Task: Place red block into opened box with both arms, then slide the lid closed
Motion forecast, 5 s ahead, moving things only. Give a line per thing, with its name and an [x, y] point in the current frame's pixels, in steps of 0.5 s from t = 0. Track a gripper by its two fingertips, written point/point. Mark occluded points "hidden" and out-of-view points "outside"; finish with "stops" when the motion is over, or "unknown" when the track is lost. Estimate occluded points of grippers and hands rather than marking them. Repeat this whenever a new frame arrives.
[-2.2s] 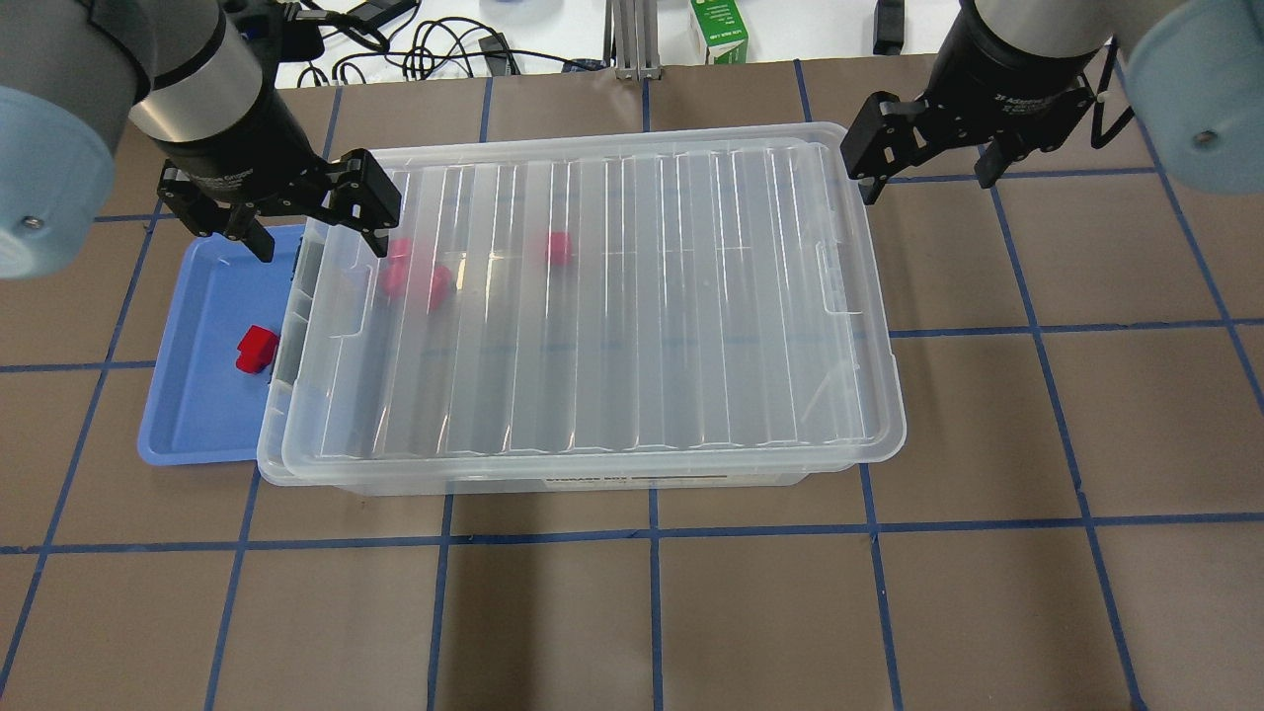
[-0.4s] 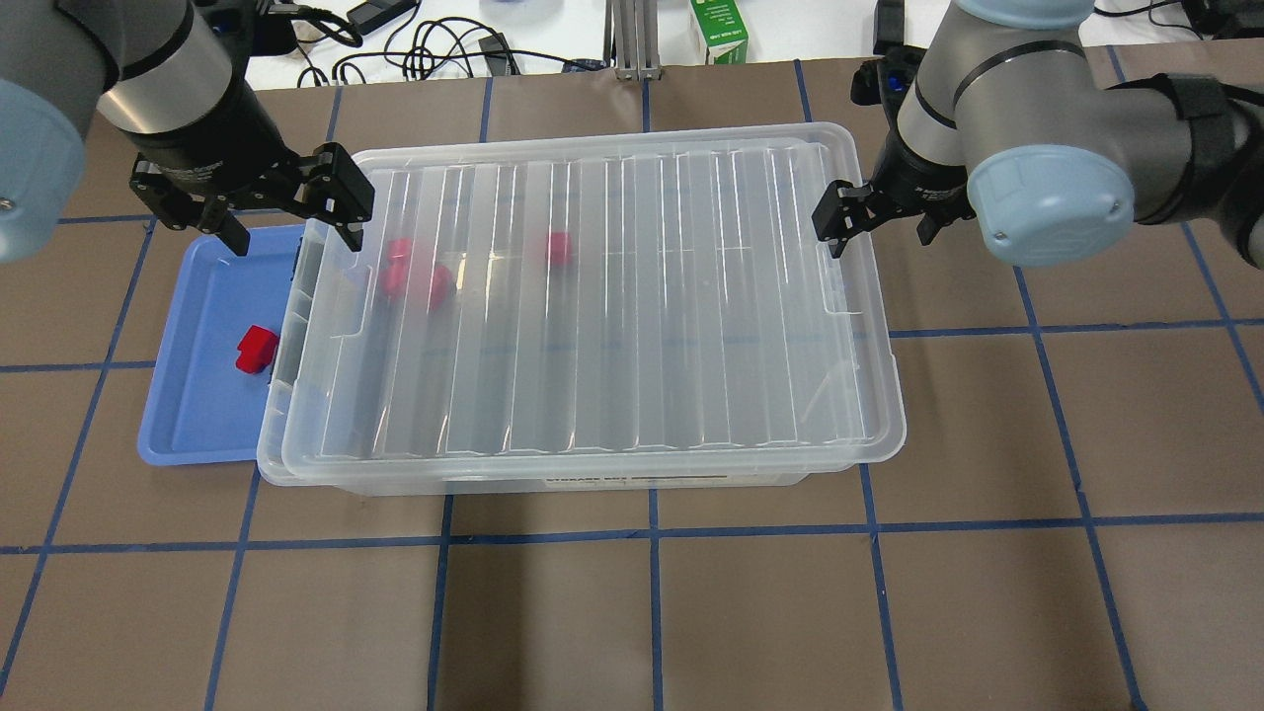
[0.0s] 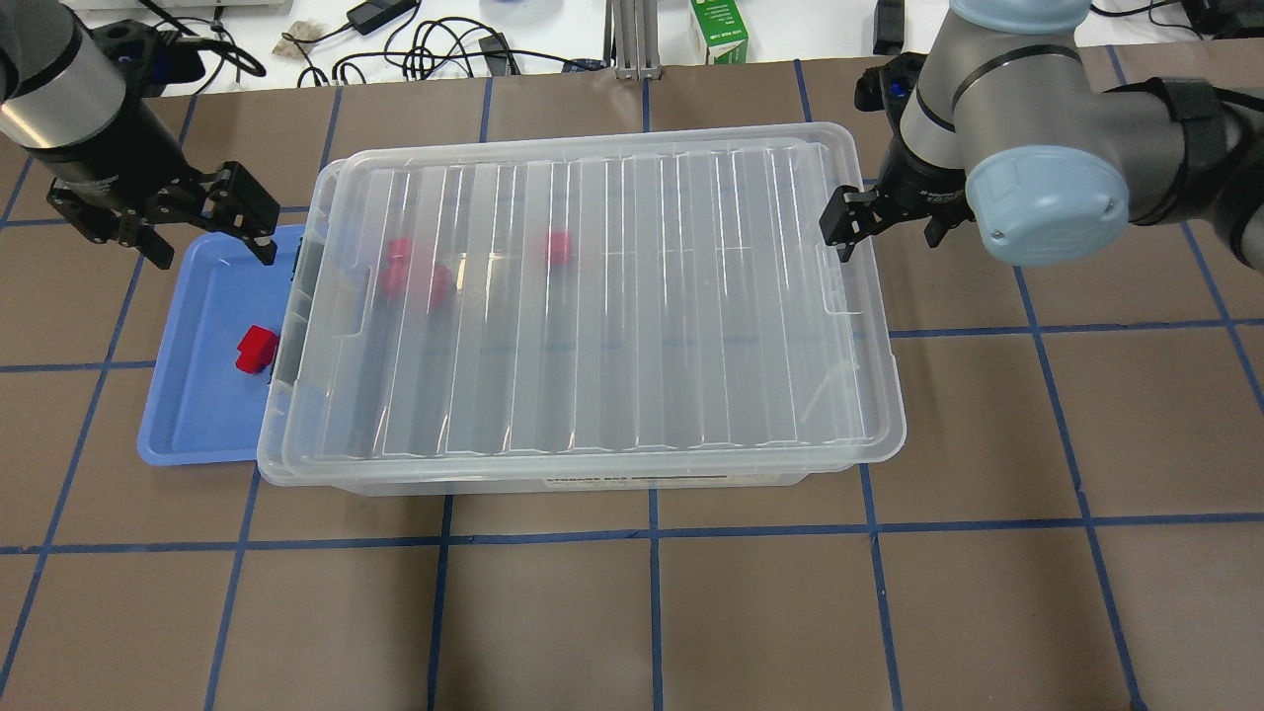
clear plastic lid: [598, 298] [624, 297] [670, 291] [729, 287] [761, 285] [782, 284] stops
red block: [257, 350] [257, 350] [257, 350] [257, 350] [256, 351] [252, 346] [226, 312] [244, 272] [341, 275] [383, 326] [424, 377]
robot's left gripper: [176, 261]/[271, 257] [153, 289]/[225, 296] [179, 327]/[239, 341] [207, 349]/[263, 361] [225, 350]/[278, 362] [252, 349]/[276, 355] [224, 316]/[246, 322] [216, 255]/[243, 259] [353, 288]/[382, 288] [403, 355]/[430, 352] [426, 387]/[452, 385]
robot's right gripper: [844, 254]/[925, 242] [876, 259]/[958, 245] [924, 254]/[1009, 238] [985, 247]/[1071, 232] [1026, 246]/[1113, 231] [1042, 245]/[1130, 232] [1043, 211]/[1134, 198] [1047, 183]/[1152, 177] [941, 177]/[1048, 179] [881, 174]/[988, 172] [872, 180]/[978, 179]

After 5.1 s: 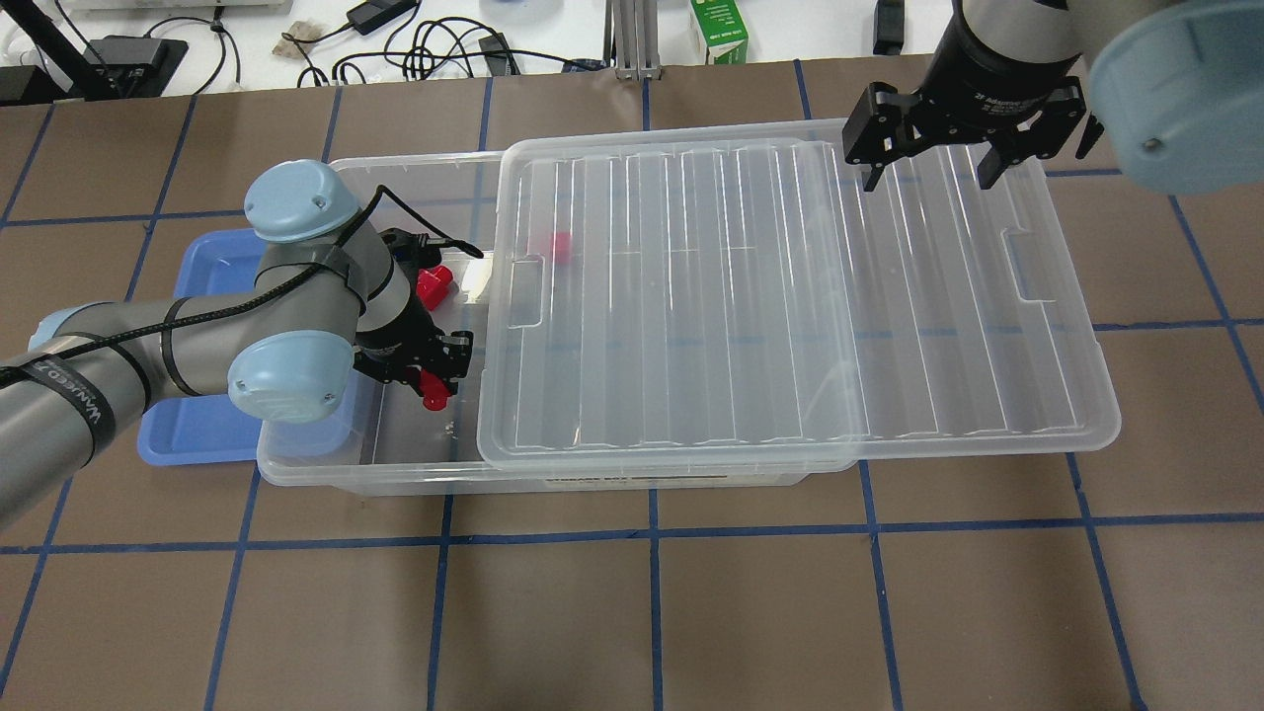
clear plastic lid: [782, 284] [782, 284] [782, 284] [782, 284] [782, 284] [770, 286] [748, 288] [693, 291] [636, 293] [597, 295] [591, 296]
robot's left gripper: [428, 390]/[455, 388] [430, 397]/[458, 395] [394, 368]/[460, 363] [335, 289]/[419, 284] [275, 240]/[375, 234] [261, 242]/[365, 237] stops
robot's right gripper: [871, 181]/[978, 180] [870, 183]/[976, 181] [892, 180]/[998, 175] [1073, 190]/[1171, 172] [1123, 260]/[1211, 244] [1094, 278]/[1181, 271] [1043, 281]/[1129, 277] [966, 280]/[1049, 279] [914, 282]/[996, 280] [876, 282]/[957, 274] [897, 222]/[986, 212]

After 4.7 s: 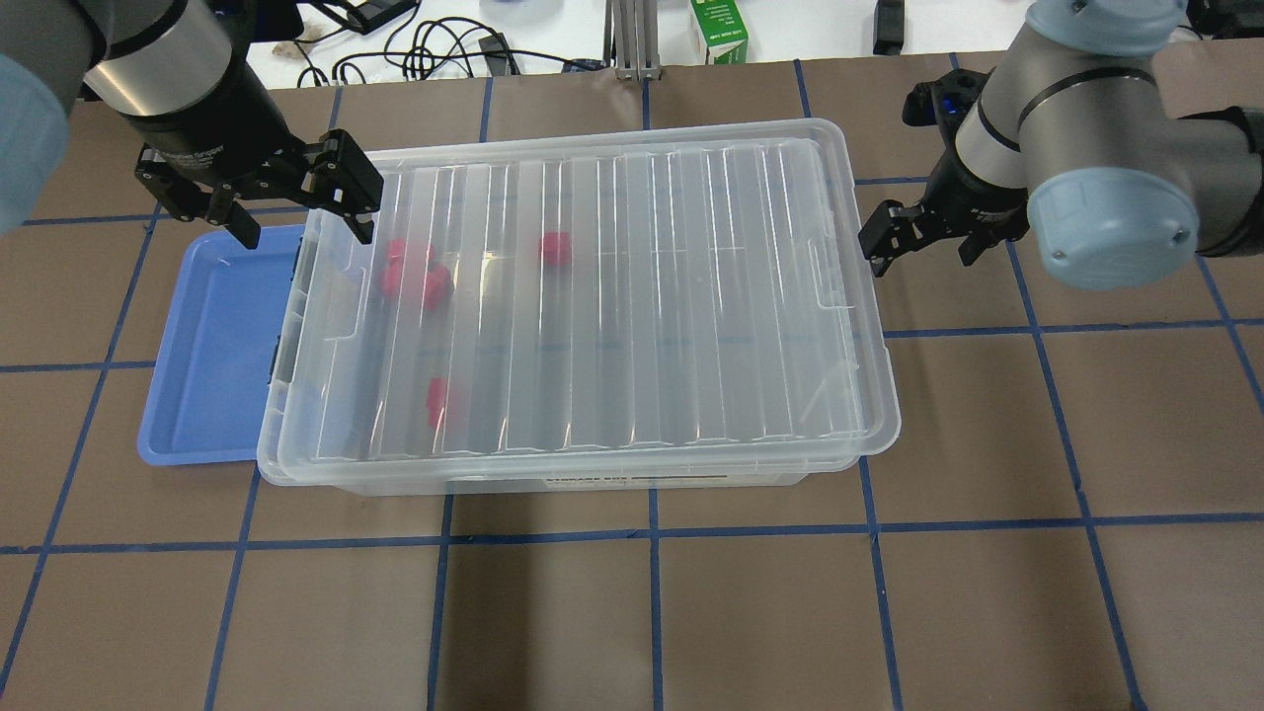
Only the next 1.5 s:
robot's right gripper: [878, 269]/[960, 259] [911, 205]/[1007, 195] [885, 180]/[992, 175] [869, 179]/[975, 175]

